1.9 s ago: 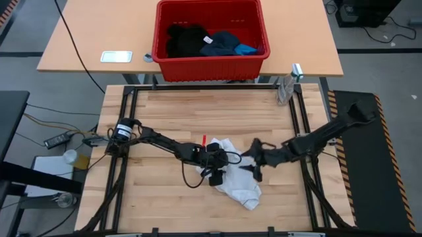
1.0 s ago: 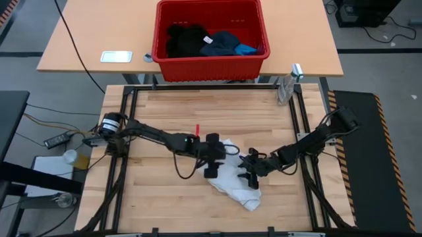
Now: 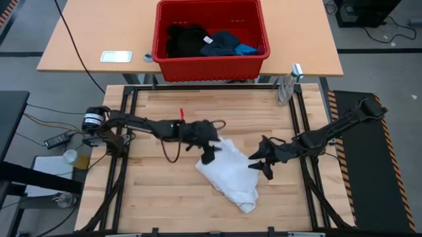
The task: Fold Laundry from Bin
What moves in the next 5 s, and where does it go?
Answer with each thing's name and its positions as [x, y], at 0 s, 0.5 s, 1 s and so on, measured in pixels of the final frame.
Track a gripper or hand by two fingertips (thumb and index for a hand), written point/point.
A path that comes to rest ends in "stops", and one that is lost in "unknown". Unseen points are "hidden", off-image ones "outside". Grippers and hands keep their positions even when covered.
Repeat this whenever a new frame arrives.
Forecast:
white folded garment: [230, 174] [230, 174] [233, 171] [233, 170] [233, 170] [223, 174] [197, 178] [184, 179] [184, 179] [175, 182] [165, 186]
robot's left gripper: [221, 141]/[222, 149] [228, 172]/[227, 181] [233, 162]/[232, 170] [235, 142]/[236, 151] [222, 148]/[222, 155] [192, 139]/[194, 145] [176, 132]/[178, 138] [171, 140]/[173, 146] [161, 129]/[163, 134] [157, 123]/[159, 128] [159, 124]/[161, 129]
robot's right gripper: [248, 166]/[249, 159] [253, 156]/[255, 150] [256, 147]/[257, 140] [265, 149]/[266, 141] [256, 156]/[258, 149] [246, 166]/[246, 159] [209, 184]/[210, 177] [215, 175]/[214, 168] [205, 165]/[205, 158] [191, 174]/[191, 168] [192, 166]/[192, 160]

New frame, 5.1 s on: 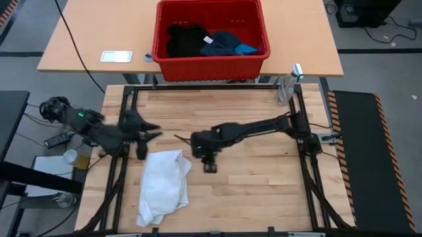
white folded garment: [164, 186] [161, 187] [159, 188] [157, 189] stops
robot's left gripper: [163, 129]/[165, 134] [195, 161]/[197, 166] [193, 172]/[193, 177] [178, 177]/[178, 182] [187, 174]/[187, 179] [188, 162]/[189, 167] [197, 142]/[199, 146] [198, 102]/[200, 105] [196, 70]/[198, 72] [200, 38]/[204, 39] [190, 34]/[198, 36]
robot's right gripper: [202, 162]/[202, 156] [234, 150]/[235, 144] [241, 150]/[243, 144] [240, 150]/[242, 144] [237, 147]/[240, 142] [225, 146]/[227, 141] [220, 125]/[223, 123] [220, 93]/[223, 91] [213, 62]/[216, 59] [216, 65]/[219, 63] [212, 70]/[215, 68]

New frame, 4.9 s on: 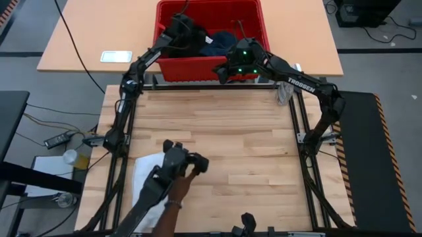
black shirt: [187, 41] [186, 42] [186, 42] [189, 36] [197, 28] [208, 61] [212, 130] [213, 160] [218, 157] [223, 150] [226, 146]
human hand: [196, 171]/[179, 159] [185, 171]/[171, 160] [181, 170]/[167, 161] [179, 170]/[164, 159] outside outside outside outside outside outside outside
robot's left gripper: [193, 31]/[200, 33] [182, 50]/[190, 52] [187, 53]/[187, 53] [190, 27]/[190, 27] outside [212, 59]/[212, 60] [217, 129]/[216, 129] [225, 151]/[224, 152] [237, 136]/[236, 138] [217, 129]/[218, 137] [222, 157]/[222, 167]
robot's right gripper: [212, 70]/[216, 68] [213, 68]/[217, 66] [214, 66]/[218, 65] [214, 67]/[218, 65] [216, 67]/[219, 65] [249, 56]/[252, 53] [245, 75]/[249, 74] [248, 106]/[252, 105] [254, 120]/[259, 116] [255, 126]/[259, 119] [247, 141]/[250, 136]

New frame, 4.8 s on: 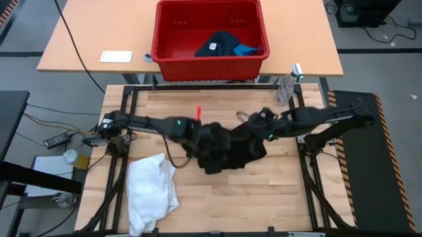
black shirt: [226, 146] [225, 146] [224, 146] [224, 145] [222, 141] [212, 135] [212, 139] [214, 140] [217, 139] [221, 138] [221, 138]
robot's left gripper: [226, 146]/[226, 157] [218, 162]/[217, 172] [217, 158]/[215, 167] [217, 158]/[215, 164] [210, 139]/[210, 139] [205, 107]/[205, 108] [217, 124]/[217, 124] [222, 119]/[222, 121] [197, 142]/[199, 150] [192, 143]/[196, 150] [191, 138]/[195, 145]
robot's right gripper: [244, 134]/[247, 128] [243, 144]/[247, 139] [241, 143]/[245, 138] [240, 143]/[243, 138] [248, 148]/[250, 141] [240, 148]/[241, 139] [231, 134]/[232, 119] [225, 130]/[225, 128] [240, 118]/[240, 117] stops

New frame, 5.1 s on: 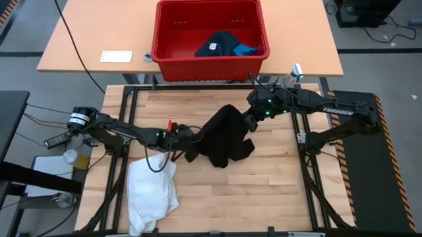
black shirt: [221, 138] [224, 117] [211, 92] [224, 130] [237, 171] [232, 97] [229, 126] [229, 144] [231, 150] stops
robot's left gripper: [192, 137]/[195, 141] [192, 85]/[192, 85] [171, 55]/[171, 55] [186, 89]/[186, 89] [189, 135]/[189, 135] [188, 76]/[188, 76] [192, 139]/[192, 139] [198, 166]/[198, 170] [189, 140]/[191, 149] [195, 130]/[198, 136] [192, 147]/[195, 152]
robot's right gripper: [239, 117]/[239, 117] [252, 93]/[253, 93] [264, 94]/[265, 94] [273, 128]/[272, 127] [284, 147]/[283, 146] [280, 90]/[281, 90] [273, 137]/[273, 136] [277, 163]/[278, 159] [261, 147]/[264, 138] [245, 136]/[250, 130] [242, 136]/[246, 130]

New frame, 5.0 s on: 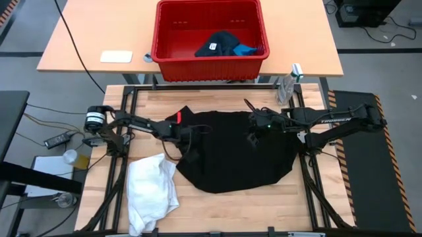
robot's left gripper: [192, 147]/[195, 152] [182, 158]/[182, 158] [171, 169]/[172, 169] [169, 149]/[176, 152] [165, 124]/[171, 127] [166, 136]/[172, 138] [165, 141]/[170, 144] [169, 140]/[170, 140] [153, 146]/[153, 146] [141, 154]/[141, 154] [148, 146]/[154, 148]
robot's right gripper: [242, 136]/[246, 130] [242, 140]/[245, 134] [240, 141]/[243, 135] [240, 144]/[243, 138] [234, 133]/[238, 128] [234, 131]/[238, 126] [233, 129]/[237, 124] [233, 129]/[237, 124] [235, 131]/[238, 126] [236, 133]/[239, 129] [240, 136]/[243, 132]

